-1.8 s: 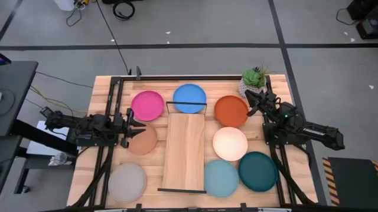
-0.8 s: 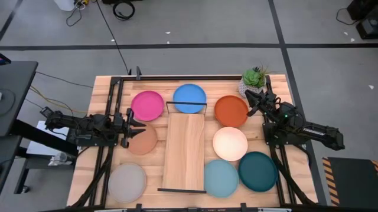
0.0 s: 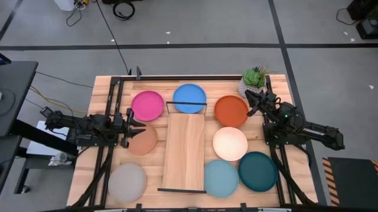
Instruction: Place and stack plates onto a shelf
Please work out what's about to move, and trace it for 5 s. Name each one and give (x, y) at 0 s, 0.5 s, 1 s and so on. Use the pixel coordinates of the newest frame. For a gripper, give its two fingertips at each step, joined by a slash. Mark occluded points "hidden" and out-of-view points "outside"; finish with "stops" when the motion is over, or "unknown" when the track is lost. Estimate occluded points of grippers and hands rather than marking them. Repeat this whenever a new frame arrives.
burnt orange plate: (231, 111) (231, 111) (231, 111) (231, 111) (231, 111) (231, 111) (231, 110) (228, 118) (222, 131) (204, 132) (185, 127)
robot's left gripper: (146, 126)/(146, 130) (144, 123)/(144, 127) (145, 120)/(144, 124) (144, 116)/(145, 120) (147, 120)/(147, 124) stops
robot's right gripper: (245, 91)/(246, 90) (245, 92)/(246, 90) (230, 102)/(231, 100) (221, 114)/(222, 112) (216, 121)/(219, 116) (219, 125)/(222, 120) (223, 122)/(223, 122) (221, 129)/(221, 129) (219, 148)/(219, 148) (200, 149)/(200, 149) (188, 142)/(188, 141)

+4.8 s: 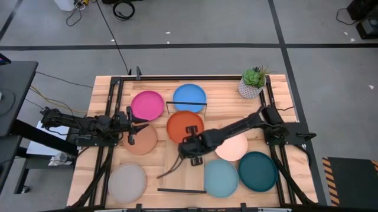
cream plate: (230, 144) (230, 144) (230, 144) (230, 144) (232, 142) (232, 133) (213, 138) (184, 154) (185, 162) stops
robot's right gripper: (188, 145)/(188, 145) (186, 144)/(186, 142) (200, 146)/(201, 141) (213, 151)/(216, 146) (215, 151)/(218, 147) (222, 147)/(222, 147) (213, 145)/(213, 145) (199, 168)/(199, 168) (200, 174)/(199, 174) (202, 176)/(200, 174) (214, 165)/(213, 162)

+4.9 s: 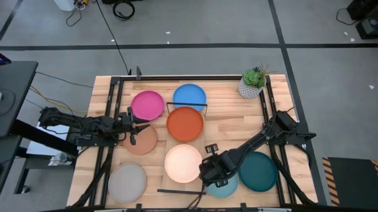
light teal plate: (221, 178) (221, 179) (221, 179) (223, 173) (219, 157) (198, 155) (189, 161) (183, 164) stops
dark teal plate: (258, 171) (258, 171) (258, 171) (259, 170) (257, 165) (252, 165) stops
robot's right gripper: (212, 167)/(211, 164) (219, 162)/(219, 159) (221, 164)/(221, 161) (224, 154)/(224, 153) (227, 140)/(227, 140) (204, 140)/(204, 140) (191, 146)/(192, 144) (198, 148)/(198, 145) (196, 166)/(195, 162) (194, 172)/(194, 170) (211, 161)/(211, 159)

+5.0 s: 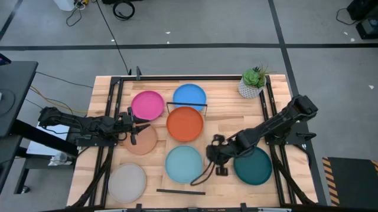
dark teal plate: (253, 165) (253, 165) (240, 160) (227, 155) (213, 146) (197, 131) (184, 122) stops
robot's left gripper: (150, 121)/(150, 125) (150, 121)/(150, 125) (150, 121)/(150, 125) (150, 121)/(150, 125) (150, 121)/(150, 125) (148, 117)/(148, 121) (149, 118)/(149, 122) (148, 116)/(149, 120) (148, 116)/(150, 119) (150, 113)/(151, 116) (153, 112)/(157, 118)
robot's right gripper: (211, 161)/(211, 159) (234, 159)/(232, 152) (238, 155)/(236, 153) (234, 148)/(234, 148) (225, 131)/(225, 131) (209, 125)/(210, 125) (202, 123)/(205, 123) (221, 119)/(224, 117) (217, 109)/(218, 107) (210, 120)/(211, 118) (206, 124)/(207, 122)

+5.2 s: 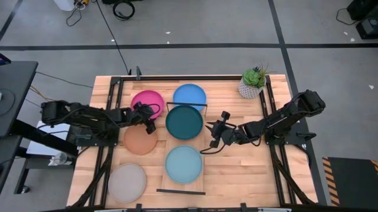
magenta plate: (147, 105) (161, 108) (174, 111) (185, 119) (186, 126) (185, 122) stops
salmon plate: (140, 138) (140, 138) (140, 138) (140, 138) (140, 138) (140, 138) (140, 138) (142, 136) (157, 130) (178, 125) (184, 123)
robot's left gripper: (153, 113)/(156, 119) (154, 115)/(154, 116) (168, 98)/(168, 98) (176, 136)/(176, 137) (181, 139)/(180, 141) (171, 137)/(170, 144) (150, 151)/(152, 157) (148, 153)/(148, 154) (159, 140)/(159, 140) (175, 141)/(174, 142) (179, 138)/(178, 138)
robot's right gripper: (205, 125)/(206, 123) (207, 127)/(208, 124) (206, 130)/(207, 128) (209, 130)/(210, 127) (212, 130)/(213, 128) (212, 131)/(213, 128) (212, 129)/(213, 127) (211, 125)/(212, 123) (210, 126)/(211, 123) stops

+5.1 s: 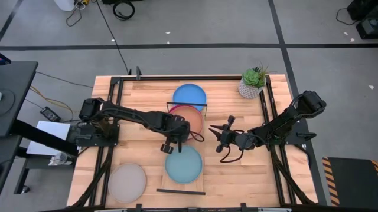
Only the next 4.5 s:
robot's left gripper: (179, 138)/(179, 139) (181, 133)/(180, 138) (177, 127)/(177, 133) (175, 122)/(174, 127) (166, 118)/(165, 123) (165, 114)/(165, 119) (165, 118)/(165, 123) stops
robot's right gripper: (209, 128)/(210, 125) (209, 128)/(210, 126) (208, 129)/(209, 127) (199, 127)/(199, 126) stops

